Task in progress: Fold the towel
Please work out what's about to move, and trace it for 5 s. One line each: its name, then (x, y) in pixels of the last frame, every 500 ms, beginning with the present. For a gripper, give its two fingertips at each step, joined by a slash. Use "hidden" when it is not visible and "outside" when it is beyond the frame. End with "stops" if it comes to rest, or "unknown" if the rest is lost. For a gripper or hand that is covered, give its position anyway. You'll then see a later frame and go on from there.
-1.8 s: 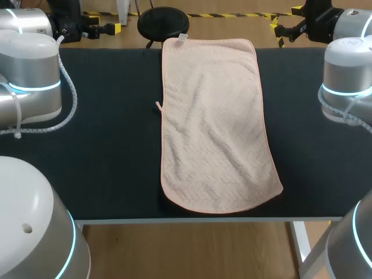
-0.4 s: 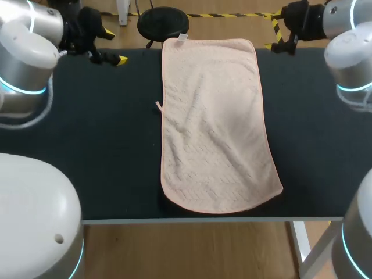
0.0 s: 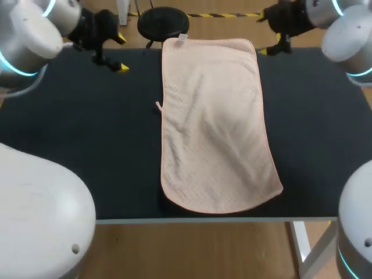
robot's left gripper: (127, 45)/(128, 68) (150, 55)/(141, 78) (157, 65)/(154, 86) (160, 71)/(157, 92) (167, 72)/(164, 92) (169, 83)/(167, 102) (172, 87)/(170, 104) (174, 91)/(173, 108) (174, 92)/(173, 110) (174, 98)/(173, 105) (175, 94)/(175, 94)
robot's right gripper: (259, 53)/(256, 25) (265, 66)/(258, 41) (264, 82)/(263, 60) (262, 89)/(261, 67) (255, 102)/(257, 83) (255, 108)/(254, 90) (257, 111)/(254, 94) (258, 115)/(255, 99) (254, 116)/(253, 100) (255, 113)/(254, 106) (257, 100)/(257, 100)

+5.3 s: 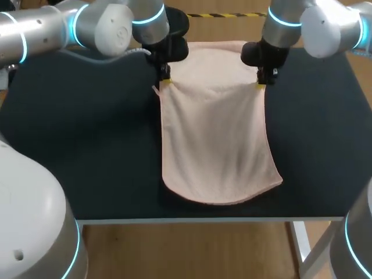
pink towel: (215, 123) (211, 96) (213, 44) (210, 24) (208, 55) (206, 81) (205, 94) (203, 92) (202, 94) (202, 97) (202, 98)
robot's left gripper: (170, 82)/(170, 83) (163, 35)/(163, 36) outside outside (167, 8)/(167, 8) (155, 54)/(155, 54) (154, 68)/(154, 68) (156, 63)/(156, 63) (157, 69)/(157, 70) (158, 59)/(156, 74) (147, 63)/(141, 83)
robot's right gripper: (258, 89)/(258, 89) (257, 43)/(257, 42) outside outside (264, 31)/(264, 30) (262, 72)/(262, 71) (265, 80)/(265, 80) (259, 74)/(259, 74) (254, 80)/(254, 80) (256, 76)/(261, 61) (260, 82)/(265, 58)

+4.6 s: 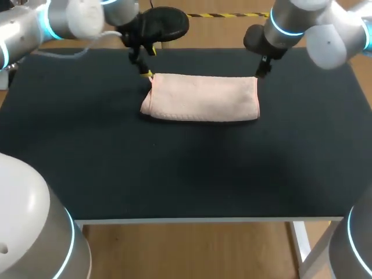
robot's left gripper: (155, 57)/(152, 75) (147, 62)/(140, 81) stops
robot's right gripper: (258, 76)/(264, 57) (260, 81)/(265, 57) (271, 80)/(279, 57) (276, 87)/(292, 71) (271, 79)/(289, 70) (273, 78)/(290, 68) (265, 84)/(280, 86) (262, 89)/(273, 97) (254, 92)/(265, 102) (248, 94)/(260, 103) (241, 93)/(253, 103)

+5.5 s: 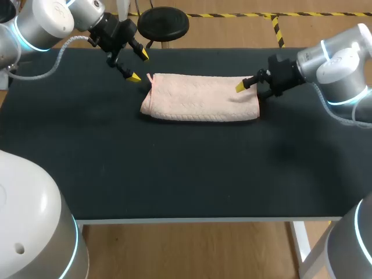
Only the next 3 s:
pink towel: (202, 98) (202, 98) (202, 97) (189, 95) (177, 93) (174, 94) (173, 95)
robot's right gripper: (235, 92)/(247, 101) (235, 94)/(245, 101) (238, 95)/(239, 96) (205, 75)/(206, 76) (173, 80)/(174, 81) (157, 82)/(165, 85) (149, 69)/(167, 74)

